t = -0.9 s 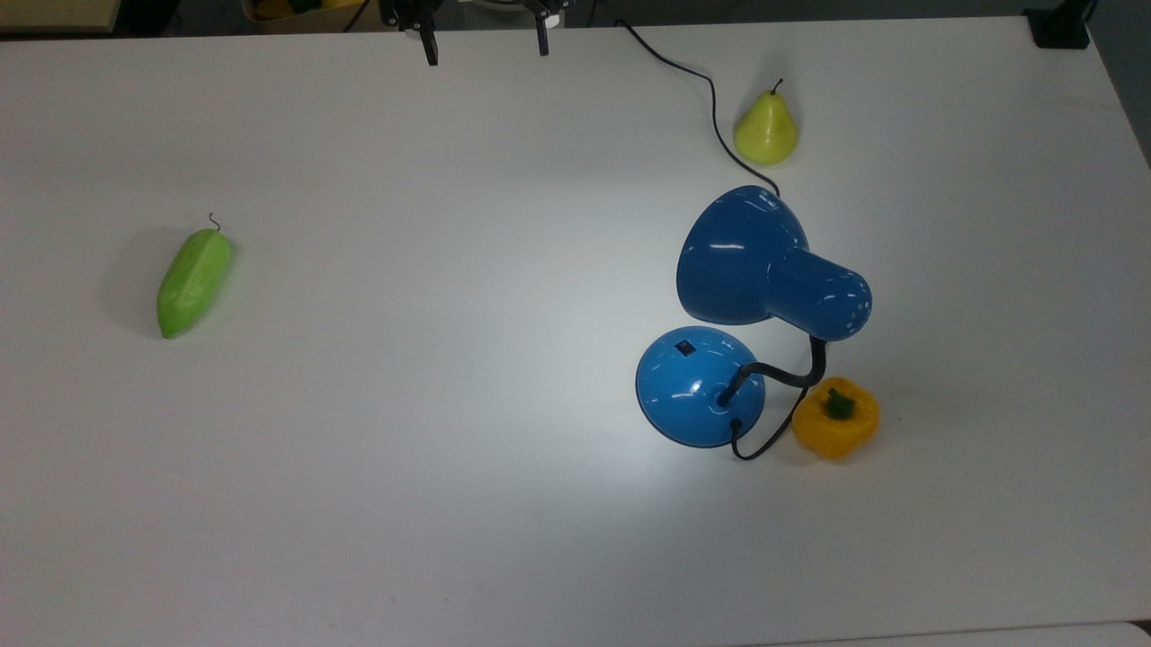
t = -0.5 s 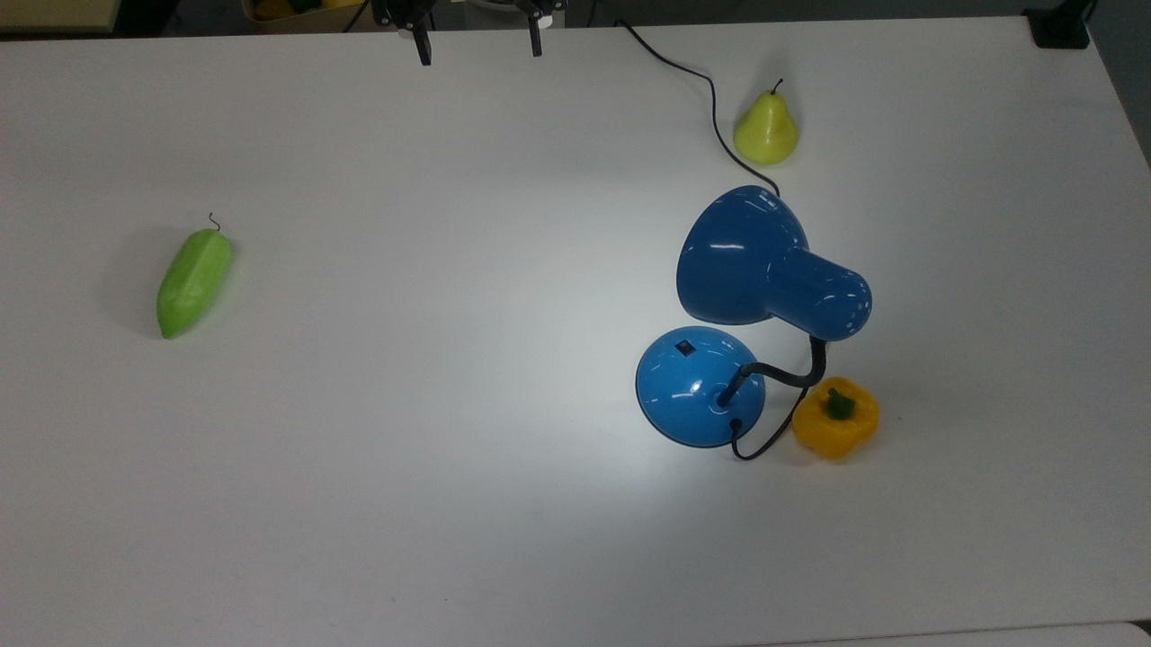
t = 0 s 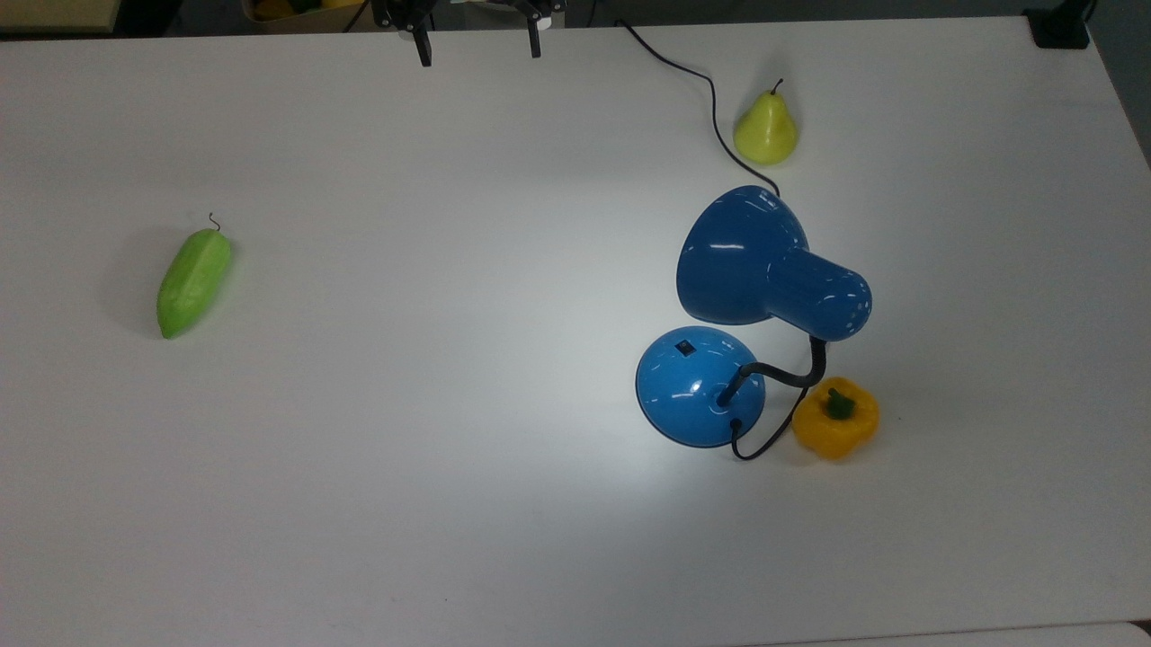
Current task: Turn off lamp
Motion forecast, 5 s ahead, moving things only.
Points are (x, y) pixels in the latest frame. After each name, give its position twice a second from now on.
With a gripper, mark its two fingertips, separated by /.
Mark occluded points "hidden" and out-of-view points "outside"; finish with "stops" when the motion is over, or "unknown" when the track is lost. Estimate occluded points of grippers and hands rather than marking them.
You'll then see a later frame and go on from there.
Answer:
gripper: (437, 64)/(531, 57) (471, 76)/(502, 74) (494, 83)/(495, 83) (529, 122)/(530, 122) (591, 189)/(592, 189) (639, 256)/(640, 256) (650, 305)/(650, 305) (674, 326)/(675, 326) (676, 332)/(677, 332) (686, 344)/(687, 343) (685, 348)/(686, 348)

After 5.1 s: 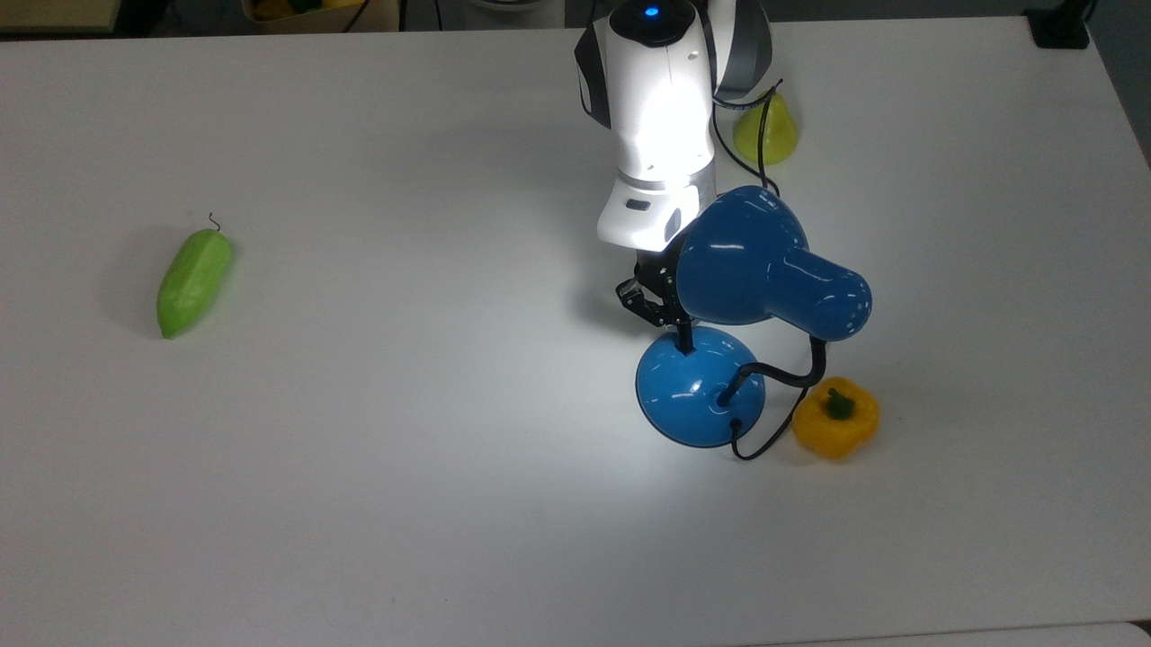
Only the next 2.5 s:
gripper: (685, 348)/(686, 348) (684, 349)/(685, 348) (678, 336)/(679, 336) (642, 224)/(673, 216) (555, 83)/(641, 79) outside

